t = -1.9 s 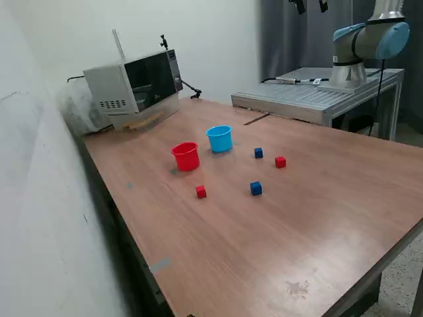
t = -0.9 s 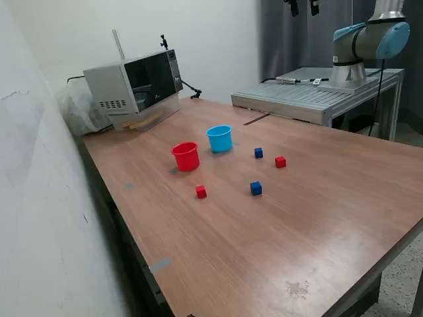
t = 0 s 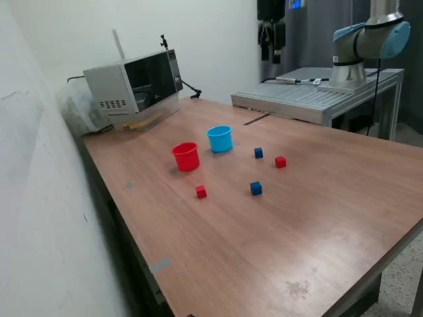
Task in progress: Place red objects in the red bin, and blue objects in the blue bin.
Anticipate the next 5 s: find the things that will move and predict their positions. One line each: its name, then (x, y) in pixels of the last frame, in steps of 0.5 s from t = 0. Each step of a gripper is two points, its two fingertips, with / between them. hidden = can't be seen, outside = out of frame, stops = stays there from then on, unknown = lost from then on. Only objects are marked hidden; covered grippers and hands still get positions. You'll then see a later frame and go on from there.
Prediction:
small blue cube: (258, 153) (258, 153) (258, 153) (258, 153) (258, 153) (258, 153) (258, 153) (251, 137) (235, 108) (225, 114) (219, 118)
gripper: (266, 59)/(276, 62) (270, 108)/(280, 117) (266, 129)/(273, 140) (260, 138)/(266, 150) (253, 137)/(257, 149) (255, 139)/(259, 151) (258, 148)/(260, 152) (257, 143)/(257, 143) (232, 103)/(232, 103) (225, 112)/(225, 112) (219, 119)/(219, 119)

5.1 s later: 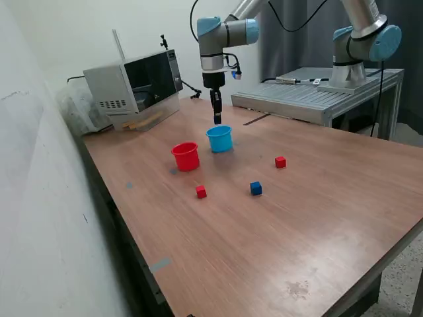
small blue cube: (256, 188) (256, 188) (256, 188) (256, 188) (256, 188) (256, 188) (256, 188) (256, 188) (256, 188) (242, 164) (227, 140)
gripper: (218, 120)/(218, 120) (215, 118)/(215, 118) (217, 104)/(220, 111) (252, 75)/(266, 78) (278, 95)/(298, 100) (279, 157)/(297, 171) (262, 171)/(277, 186) (252, 172)/(264, 188) (258, 187)/(258, 187) (256, 180)/(256, 180) (230, 133)/(230, 133)

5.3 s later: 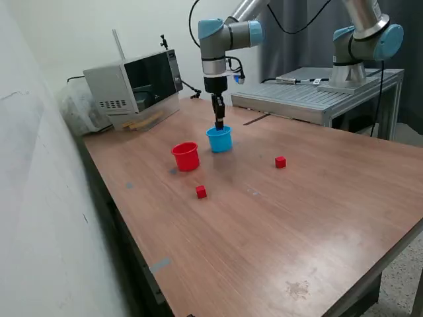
small red cube: (280, 162) (280, 162) (280, 162) (280, 162) (280, 162) (280, 162) (280, 162) (280, 162) (267, 156) (233, 143) (199, 129)
gripper: (220, 125)/(220, 125) (221, 123)/(221, 123) (222, 123)/(222, 123) (225, 110)/(232, 118) (262, 97)/(274, 104) (277, 118)/(291, 127) (278, 142)/(291, 154) (278, 150)/(292, 163) (284, 162)/(284, 162) (263, 138)/(263, 138) (203, 122)/(203, 122)

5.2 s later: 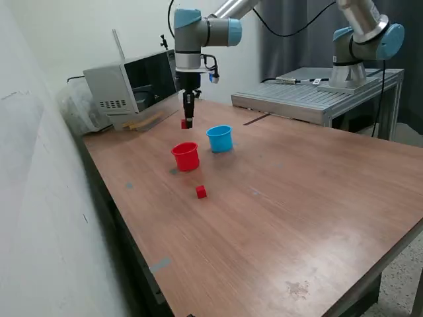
small red cube: (186, 124) (178, 133) hidden hidden hidden hidden hidden hidden hidden hidden hidden
gripper: (189, 126)/(189, 126) (182, 137)/(182, 137) (184, 139)/(184, 139) (182, 116)/(184, 124) (202, 82)/(208, 88) (221, 75)/(233, 77) (223, 128)/(233, 138) (214, 160)/(222, 175) (204, 169)/(210, 184) (200, 175)/(204, 190) (201, 188)/(201, 188)

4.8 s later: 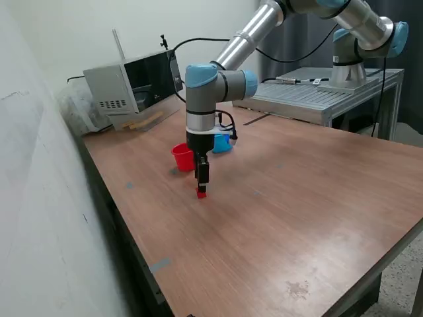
small red cube: (201, 192) (201, 192) (198, 185) (183, 147) (177, 125) (180, 131) (179, 137) (182, 142) hidden hidden hidden
gripper: (199, 176)/(203, 191) (203, 188)/(203, 188) (200, 183)/(200, 183) (174, 128)/(174, 128) (178, 121)/(178, 121) (181, 127)/(181, 127) (180, 134)/(180, 134) (182, 136)/(182, 136) (182, 131)/(183, 137) (187, 104)/(193, 112) (226, 35)/(239, 36)

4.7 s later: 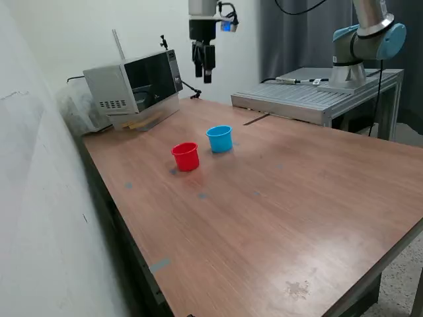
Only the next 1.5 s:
gripper: (199, 78)/(208, 83) (245, 10)/(262, 9) outside (290, 1)/outside

